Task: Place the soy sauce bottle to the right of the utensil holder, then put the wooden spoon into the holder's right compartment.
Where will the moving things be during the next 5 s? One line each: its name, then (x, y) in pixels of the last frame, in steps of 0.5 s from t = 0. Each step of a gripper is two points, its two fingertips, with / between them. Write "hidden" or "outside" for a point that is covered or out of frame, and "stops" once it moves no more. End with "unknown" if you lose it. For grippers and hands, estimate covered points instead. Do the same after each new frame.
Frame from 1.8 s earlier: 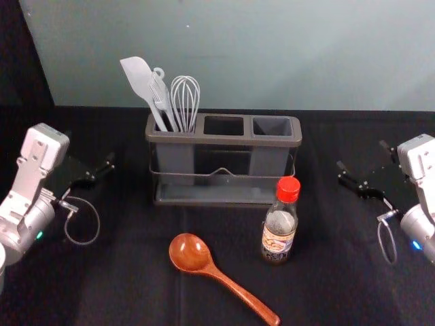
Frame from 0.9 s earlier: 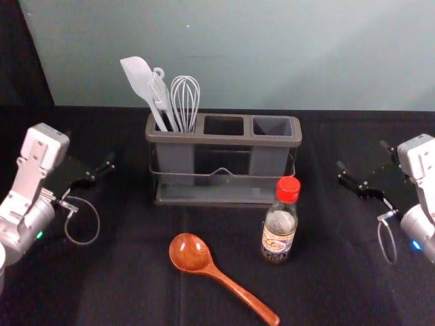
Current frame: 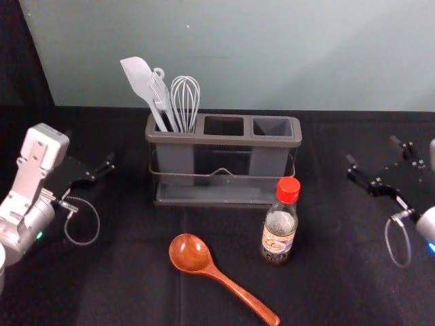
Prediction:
soy sauce bottle with red cap: (280, 223) (280, 223) (280, 223) (280, 223) (280, 223) (280, 223) (280, 223) (281, 222) (289, 217) (318, 204) (348, 191)
robot's right gripper: (349, 160)/(390, 141) (356, 177)/(395, 153) (337, 208)/(371, 175) (298, 234)/(327, 198) (276, 216)/(306, 182) (263, 199)/(293, 167) (258, 198)/(289, 167) (262, 193)/(284, 170) (269, 188)/(280, 176) (279, 181)/(291, 169) (340, 160)/(353, 150)

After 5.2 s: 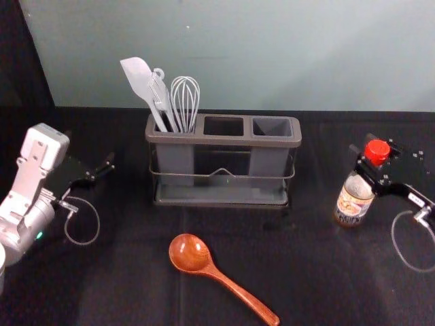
soy sauce bottle with red cap: (360, 186) (339, 168) (326, 160) (324, 158) stops
robot's right gripper: (351, 151)/(365, 141) (330, 134)/(343, 125) (315, 125)/(328, 116) (313, 126)/(326, 118) (306, 130)/(333, 113) (303, 133)/(337, 111) (311, 131)/(346, 109) (328, 136)/(364, 107) (274, 213)/(300, 169) (210, 270)/(230, 227) (189, 275)/(209, 236)

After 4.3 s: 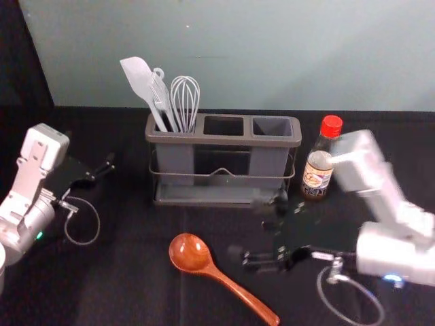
wooden spoon: (219, 276) (219, 276) (219, 276) (219, 276) (218, 276) (218, 276) (217, 261) (243, 225) (267, 179) (290, 133) (312, 86)
robot's right gripper: (229, 257)/(250, 212) (195, 274)/(215, 234) (189, 277)/(208, 238) (183, 275)/(202, 236) (178, 273)/(195, 240) (179, 273)/(195, 240) (177, 254)/(195, 222) (201, 211)/(224, 178) (277, 159)/(306, 130) (311, 127)/(344, 101) (295, 57)/(332, 33)

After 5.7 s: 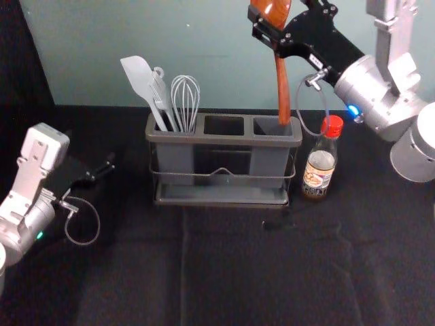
wooden spoon: (278, 39) (263, 46) (263, 62) (265, 82) (265, 98) (266, 115) (265, 124) (263, 126) stops
robot's right gripper: (249, 13)/outside (233, 21)/outside (237, 37)/(273, 11) (239, 61)/(274, 37) (243, 82)/(277, 59) (245, 95)/(278, 72) (248, 100)/(281, 77) (245, 102)/(284, 75) (247, 94)/(288, 67) (273, 76)/(319, 49) (305, 123)/(351, 97)

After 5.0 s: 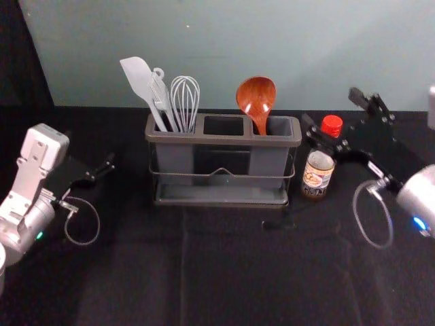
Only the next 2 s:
robot's right gripper: (305, 123)/(351, 97) (323, 184)/(366, 162) (330, 186)/(375, 169) stops

